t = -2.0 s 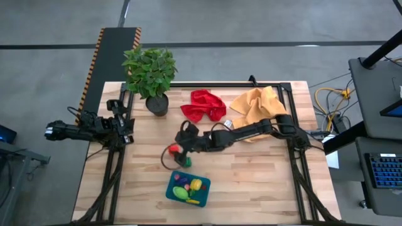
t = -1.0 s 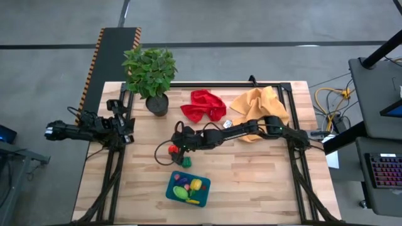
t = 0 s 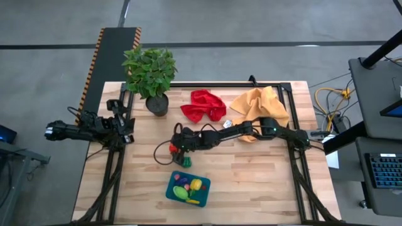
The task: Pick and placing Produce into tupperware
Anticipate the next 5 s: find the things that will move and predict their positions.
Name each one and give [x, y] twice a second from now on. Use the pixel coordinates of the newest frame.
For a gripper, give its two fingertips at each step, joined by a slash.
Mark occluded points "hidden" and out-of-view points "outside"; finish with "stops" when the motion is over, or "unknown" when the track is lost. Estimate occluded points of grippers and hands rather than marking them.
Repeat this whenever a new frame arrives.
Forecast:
red toy tomato: [174, 148] [172, 147] [174, 153] hidden hidden hidden hidden [200, 194] stops
robot's left gripper: [130, 108]/[133, 117] [130, 108]/[133, 117] [130, 108]/[133, 117] [133, 109]/[137, 119] [133, 109]/[137, 119] [134, 109]/[137, 119] [134, 109]/[137, 119] [134, 109]/[137, 119] [137, 110]/[139, 120] [143, 113]/[145, 123] [160, 116]/[162, 125]
robot's right gripper: [171, 153]/[175, 142] [170, 151]/[173, 142] [172, 159]/[175, 149] [183, 192]/[186, 180] [193, 197]/[196, 186] [193, 200]/[198, 187] [186, 177]/[192, 163] [187, 192]/[187, 191] [223, 171]/[223, 171] [236, 143]/[236, 143] [238, 136]/[238, 136]

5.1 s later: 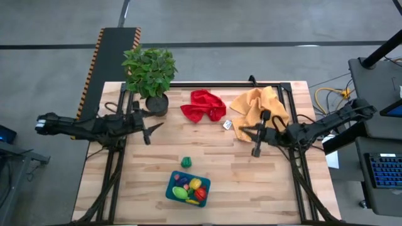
robot's left gripper: [162, 114]/[165, 122] [171, 106]/[178, 120] [178, 113]/[185, 127] [177, 122]/[189, 131] [182, 145]/[196, 151] [183, 158]/[197, 164] [184, 161]/[198, 167] [185, 162]/[198, 167] [188, 162]/[196, 165] [191, 157]/[197, 160] [188, 167]/[194, 173]
robot's right gripper: [238, 129]/[238, 129] [241, 118]/[243, 114] [245, 111]/[249, 107] [248, 109]/[250, 106] [248, 109]/[250, 106] [248, 110]/[250, 107] [248, 109]/[249, 107] [248, 109]/[249, 107] [247, 111]/[249, 108] [254, 104]/[256, 102] [258, 102]/[260, 99]

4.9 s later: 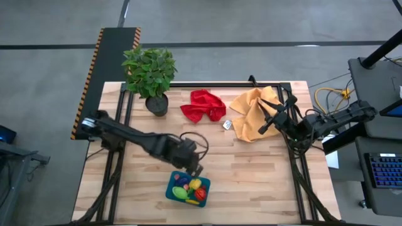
robot's left gripper: [191, 162]/[197, 167] [184, 184]/[189, 191] [186, 188]/[191, 198] [208, 176]/[208, 190] [220, 171]/[218, 182] [221, 167]/[219, 176] [219, 160]/[219, 161] [209, 132]/[209, 132] [190, 128]/[190, 128] [172, 126]/[172, 126] [160, 121]/[160, 121]
robot's right gripper: [258, 102]/[260, 99] [258, 102]/[260, 99] [258, 102]/[260, 99] [258, 102]/[260, 99] [258, 102]/[260, 99] [258, 102]/[260, 99] [258, 102]/[260, 100] [257, 104]/[259, 101] [249, 132]/[249, 129] [262, 138]/[261, 135] [264, 134]/[264, 131]

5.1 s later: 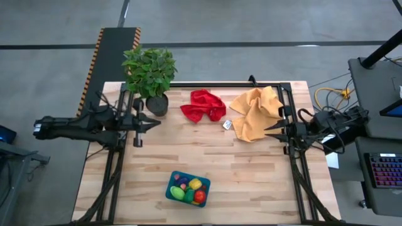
robot's left gripper: [157, 120]/[157, 120] [148, 120]/[148, 120] [154, 123]/[154, 123] [157, 125]/[157, 125] [157, 124]/[157, 124] [157, 124]/[157, 124] [157, 124]/[157, 124] [157, 124]/[157, 124] [157, 124]/[157, 124] [157, 124]/[157, 124] [158, 129]/[158, 129]
robot's right gripper: [264, 134]/[264, 131] [264, 134]/[264, 131] [263, 132]/[263, 129] [264, 132]/[264, 129] [263, 129]/[263, 128] [263, 120]/[263, 119] [258, 121]/[258, 120] [256, 122]/[256, 122] [256, 127]/[256, 127] [253, 130]/[253, 130] [253, 130]/[253, 130]

